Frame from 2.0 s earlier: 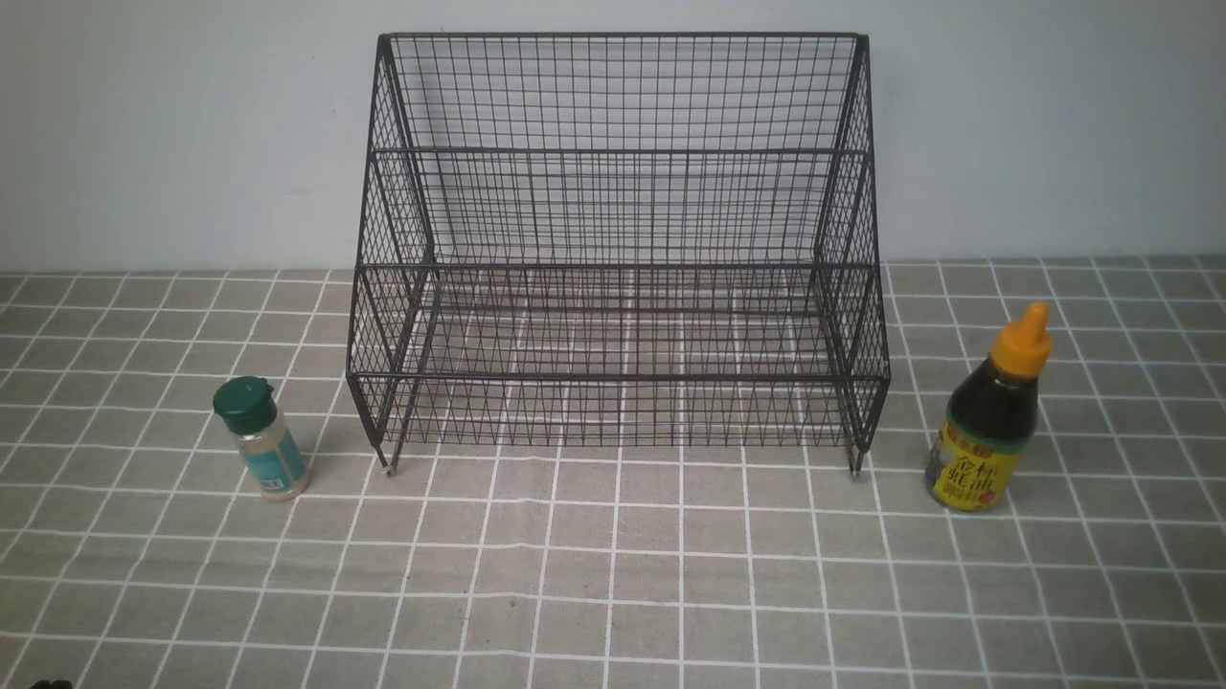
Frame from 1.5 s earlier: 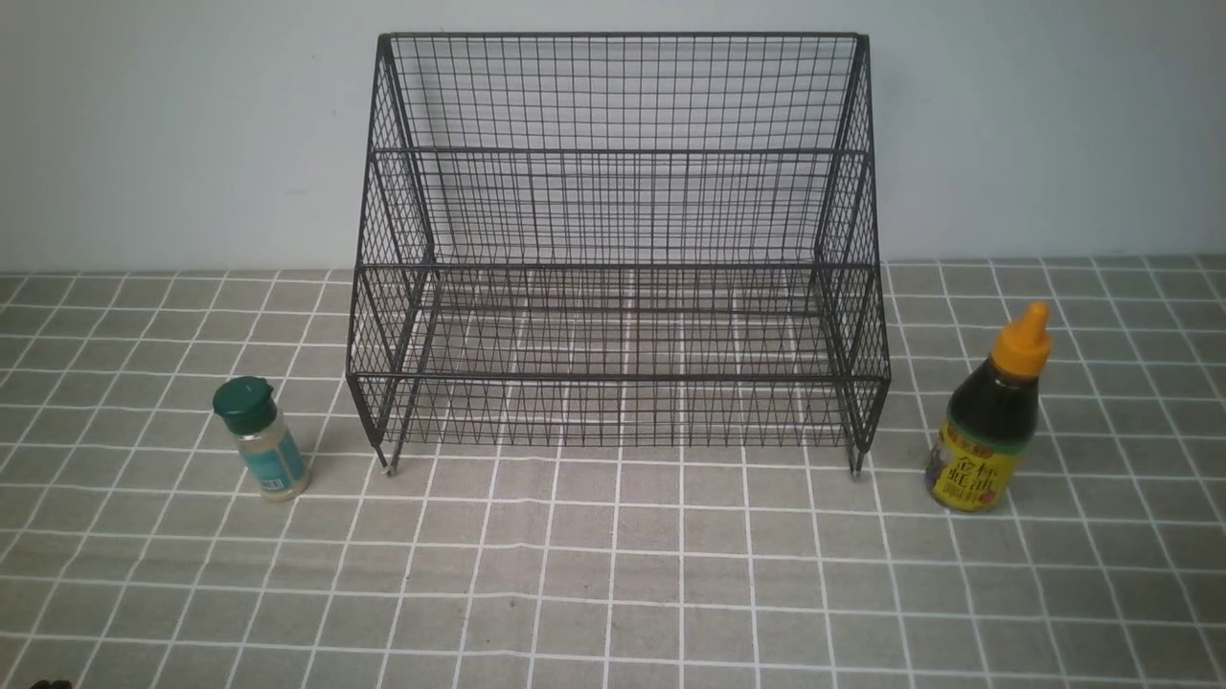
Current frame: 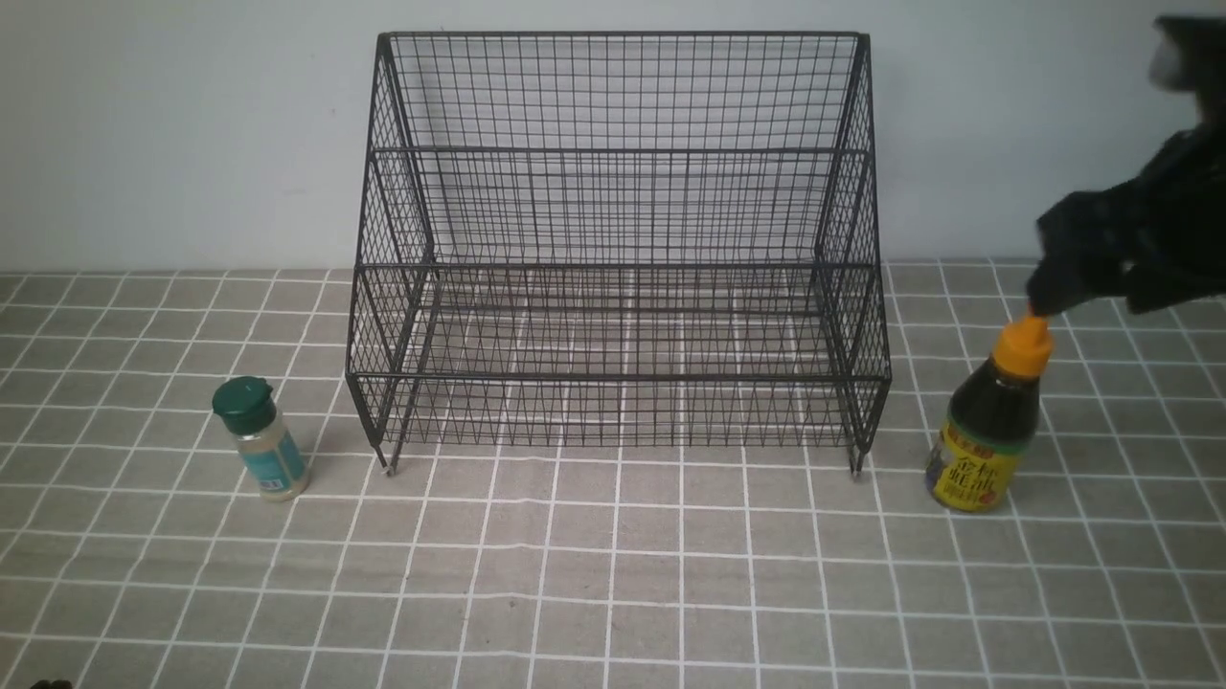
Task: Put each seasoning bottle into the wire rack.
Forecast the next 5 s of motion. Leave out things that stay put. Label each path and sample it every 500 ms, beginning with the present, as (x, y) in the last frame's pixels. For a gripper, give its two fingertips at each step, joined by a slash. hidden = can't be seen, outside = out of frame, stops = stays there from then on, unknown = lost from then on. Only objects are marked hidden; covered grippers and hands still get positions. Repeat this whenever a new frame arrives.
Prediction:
dark sauce bottle with orange cap: (989, 417) (958, 331) (927, 245) (860, 241) (814, 225) (806, 139) (790, 181) (771, 257) (761, 277) stops
robot's right gripper: (1044, 302)/(1129, 300) (999, 366)/(1045, 364) (1071, 125)/(1126, 121) (833, 182)/(880, 168) (785, 169)/(829, 154) (787, 4)/outside (763, 125)/(806, 109) (761, 228)/(805, 214) outside outside outside

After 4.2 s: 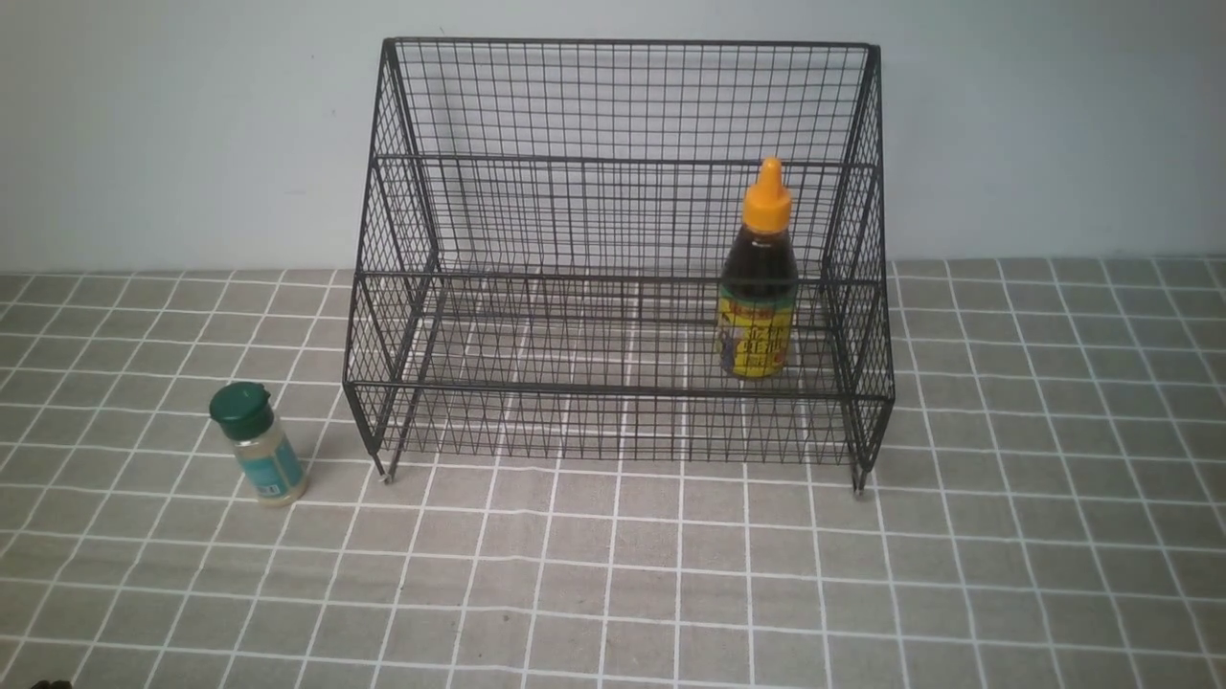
robot's left gripper: outside outside outside outside outside outside outside outside outside (36, 632)/(36, 632) (71, 592)/(71, 592)

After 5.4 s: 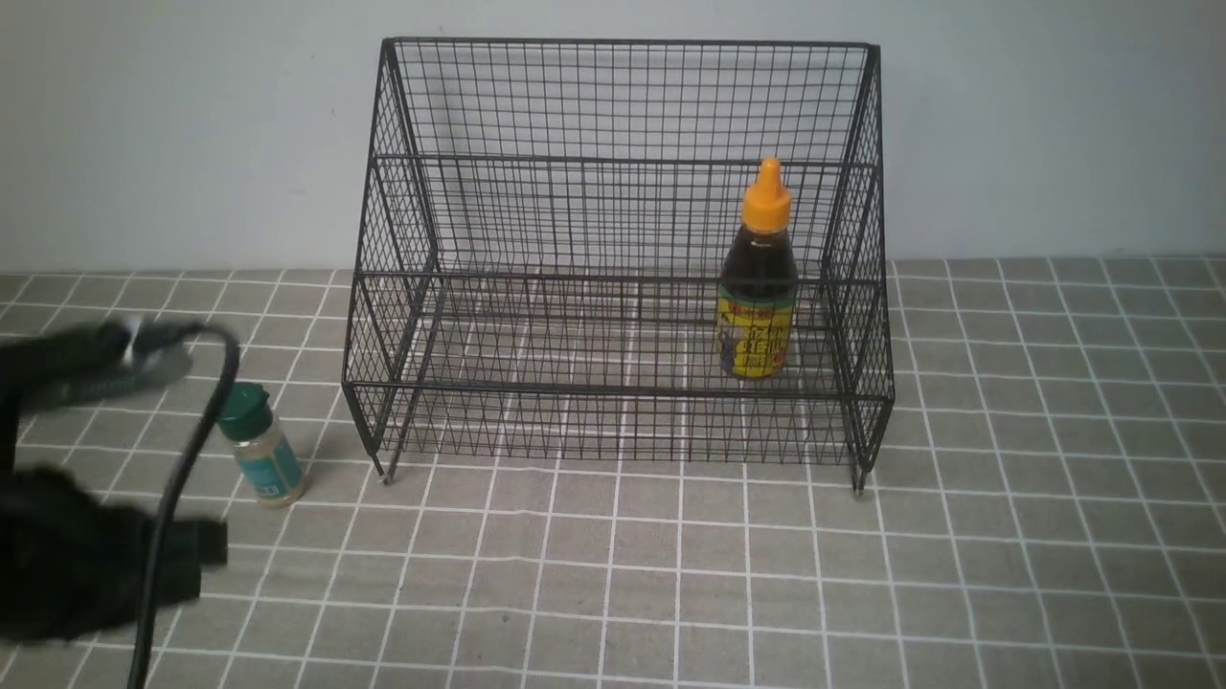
small shaker with green cap: (261, 442) (261, 442) (261, 442) (254, 424) (238, 379) (333, 255) (400, 313) (467, 371) (481, 383) stops
robot's left gripper: (181, 580)/(181, 580) (133, 366)/(141, 365) (159, 381)/(248, 390) (205, 401)/(284, 406) (207, 348)/(253, 350) (297, 194)/(347, 208) (449, 282)/(491, 300) (459, 329)/(511, 351) (337, 97)/(357, 102) outside outside

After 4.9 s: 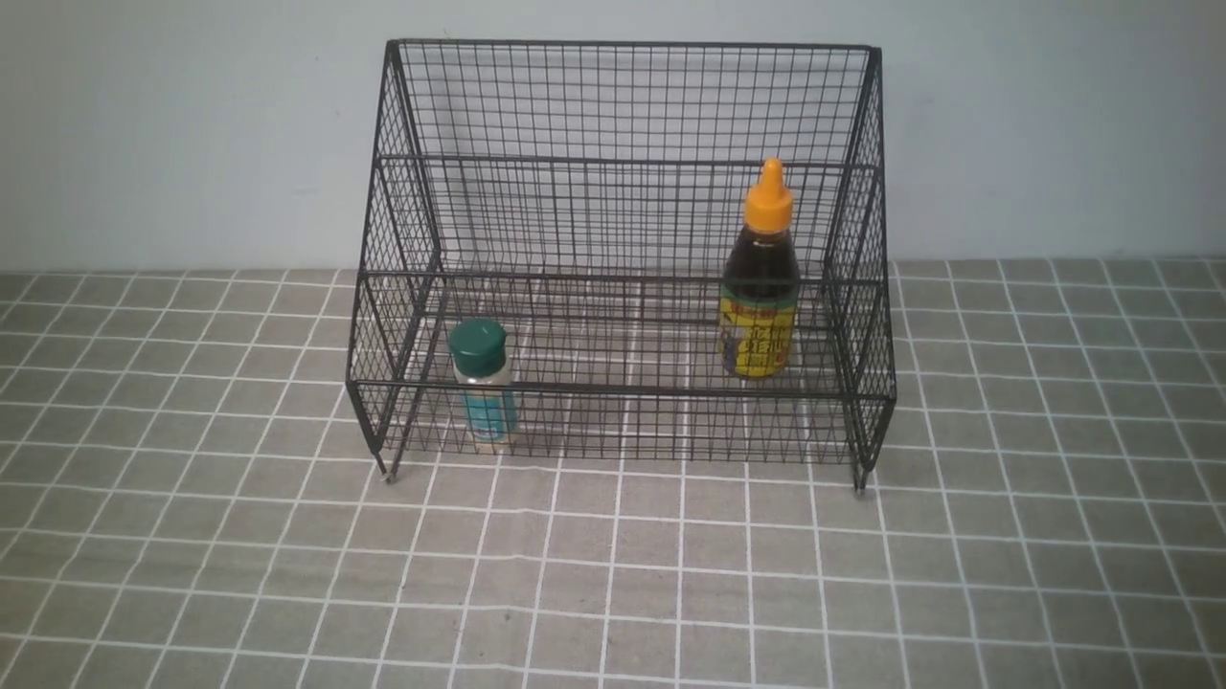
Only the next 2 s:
robot's left gripper: outside outside (25, 665)/(25, 665) outside outside

